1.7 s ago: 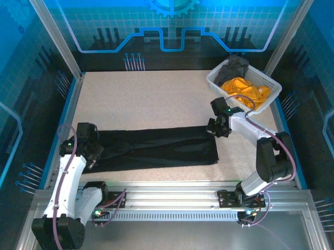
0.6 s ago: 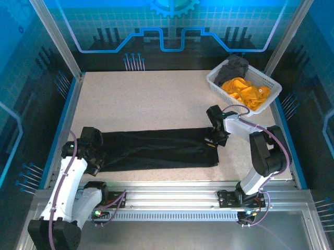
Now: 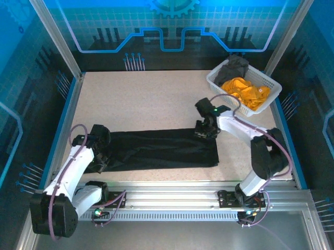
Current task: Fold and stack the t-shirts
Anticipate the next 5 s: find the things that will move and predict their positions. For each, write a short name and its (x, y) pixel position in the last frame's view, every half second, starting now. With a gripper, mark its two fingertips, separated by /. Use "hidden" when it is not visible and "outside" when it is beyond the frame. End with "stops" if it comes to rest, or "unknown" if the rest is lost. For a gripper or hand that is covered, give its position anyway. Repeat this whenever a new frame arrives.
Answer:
black t-shirt: (151, 150) (159, 140) (165, 131) stops
robot's left gripper: (103, 165)/(103, 165) (111, 161)/(111, 161) (124, 122)/(124, 122) (116, 138)/(117, 137) (111, 136)/(117, 129) (131, 121)/(139, 116) (140, 128)/(141, 128) (147, 139)/(150, 137) (129, 129)/(134, 124) (114, 130)/(119, 126) (118, 132)/(122, 129)
robot's right gripper: (199, 135)/(203, 136) (192, 134)/(195, 134) (208, 122)/(211, 123) (207, 121)/(210, 122) (204, 112)/(209, 114) (182, 117)/(189, 119) (184, 118)/(191, 120) (184, 118)/(191, 120) (184, 122)/(191, 124) (182, 123)/(189, 125) (179, 123)/(186, 125)

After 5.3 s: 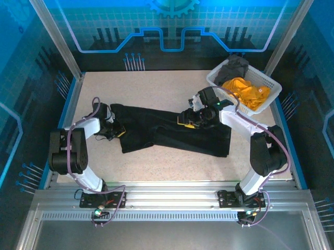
black t-shirt: (165, 131) (165, 130) (166, 129) (165, 128) (163, 128) (163, 128) (162, 128) (161, 128) (162, 128) (168, 126) (171, 126)
robot's left gripper: (123, 132)/(124, 132) (121, 122)/(121, 122) (120, 107)/(120, 107) (117, 112)/(119, 111) (108, 107)/(113, 101) (116, 109)/(117, 109) (110, 114)/(110, 114) (107, 122)/(111, 117) (131, 121)/(135, 117) (164, 94)/(168, 90) (158, 94)/(163, 89)
robot's right gripper: (178, 122)/(185, 125) (178, 122)/(185, 124) (178, 122)/(185, 124) (180, 125)/(187, 127) (183, 127)/(190, 129) (186, 126)/(193, 128) (198, 123)/(205, 125) (210, 121)/(216, 122) (209, 135)/(214, 135) (184, 161)/(190, 161) (191, 150)/(200, 155)

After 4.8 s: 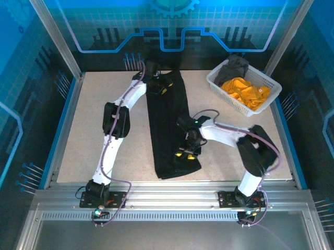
black t-shirt: (171, 126) (171, 126) (170, 124) (168, 122) (167, 119) (167, 115) (167, 111) (167, 108) (167, 111) stops
robot's left gripper: (166, 90)/(171, 85) (149, 146)/(155, 141) (156, 175)/(163, 170) (154, 176)/(154, 176) (153, 145)/(153, 145) (152, 112)/(153, 111) (145, 121)/(149, 115) (148, 143)/(152, 135) (151, 137)/(151, 137) (151, 144)/(151, 144) (151, 104)/(151, 104)
robot's right gripper: (180, 155)/(188, 157) (195, 162)/(205, 165) (195, 165)/(200, 166) (191, 170)/(191, 170) (189, 144)/(189, 144) (183, 110)/(183, 110) (185, 105)/(195, 111) (185, 132)/(193, 138) (184, 130)/(184, 131) (184, 140)/(185, 140) (177, 103)/(178, 104)

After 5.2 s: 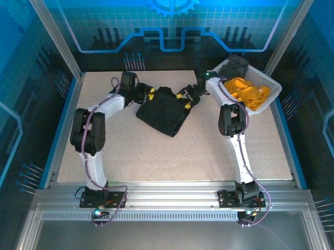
black t-shirt: (164, 111) (164, 111) (165, 111) (167, 111) (171, 111) (173, 111) (176, 111) (175, 108) (149, 101) (109, 93) (103, 86)
robot's left gripper: (152, 95)/(153, 91) (143, 106)/(145, 98) (135, 120)/(137, 112) (140, 120)/(142, 114) (143, 121)/(146, 115) (144, 120)/(147, 113) (163, 133)/(168, 125) (173, 122)/(174, 122) (147, 114)/(146, 113) (112, 107)/(112, 107) (103, 96)/(104, 96)
robot's right gripper: (177, 98)/(184, 106) (184, 99)/(191, 105) (172, 95)/(181, 100) (182, 109)/(182, 109) (188, 100)/(188, 100) (195, 106)/(195, 106) (193, 108)/(199, 113) (192, 106)/(201, 113) (194, 113)/(204, 120) (186, 116)/(195, 122) (182, 113)/(191, 119)

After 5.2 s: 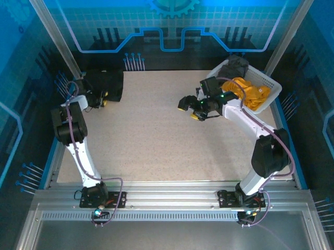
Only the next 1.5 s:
robot's left gripper: (106, 101)/(107, 94) (93, 81)/(99, 64) (86, 130)/(103, 120) (100, 129)/(117, 124)
robot's right gripper: (180, 108)/(190, 115) (192, 86)/(205, 95) (227, 119)/(246, 125) (223, 122)/(242, 123)

